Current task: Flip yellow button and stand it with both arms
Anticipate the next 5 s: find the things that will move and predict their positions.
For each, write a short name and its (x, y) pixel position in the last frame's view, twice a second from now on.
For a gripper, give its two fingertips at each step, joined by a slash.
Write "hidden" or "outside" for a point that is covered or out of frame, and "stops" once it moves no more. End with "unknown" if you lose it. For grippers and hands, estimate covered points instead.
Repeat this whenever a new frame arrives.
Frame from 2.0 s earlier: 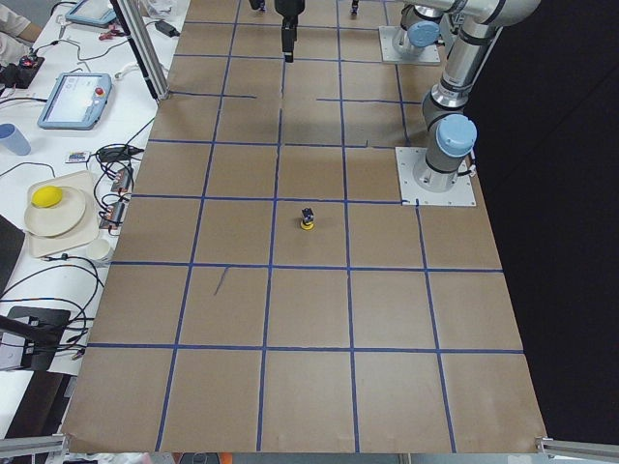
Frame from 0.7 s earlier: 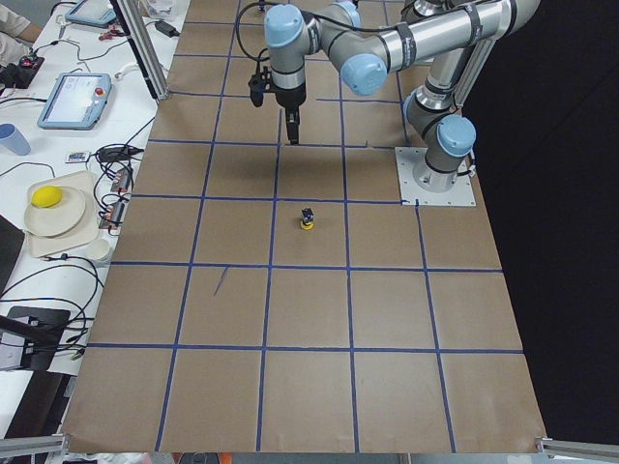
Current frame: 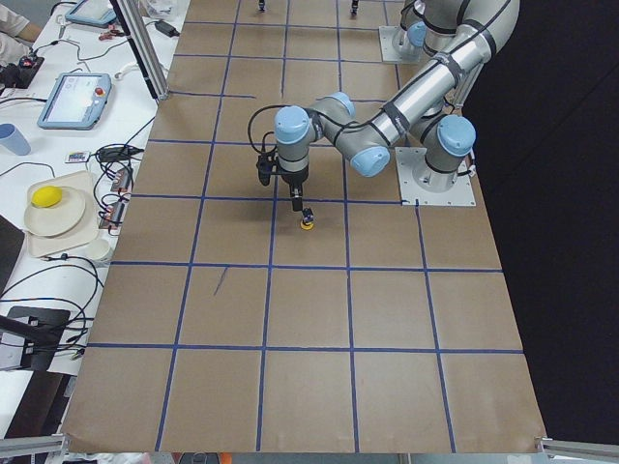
yellow button with black body: (307, 218) (307, 218) (307, 218) (306, 218) (305, 217) (304, 217) (301, 174) hidden hidden hidden hidden
robot's left gripper: (299, 210)/(296, 185) (306, 221)/(303, 198) (307, 233)/(303, 210) (309, 232)/(304, 211) (308, 228)/(304, 211) (304, 220)/(302, 209) (299, 166)/(298, 155) (298, 92)/(298, 79) (297, 25)/(297, 11) outside outside

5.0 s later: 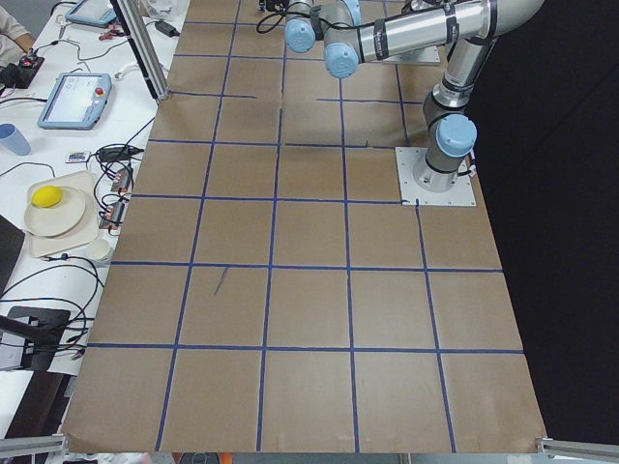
robot's left gripper: outside outside outside outside outside (295, 7)/outside (283, 39)/(282, 8) (278, 62)/(277, 35) (282, 74)/(280, 51) (285, 77)/(282, 56) (289, 78)/(286, 58)

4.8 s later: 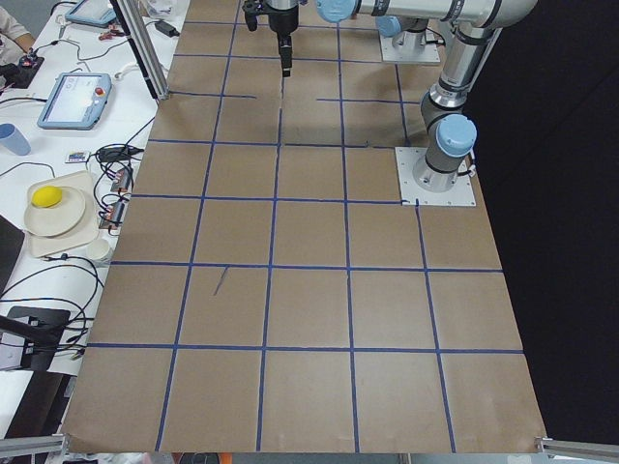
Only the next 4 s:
robot's right gripper: outside outside (307, 1)/outside (311, 2)/outside outside outside outside outside outside

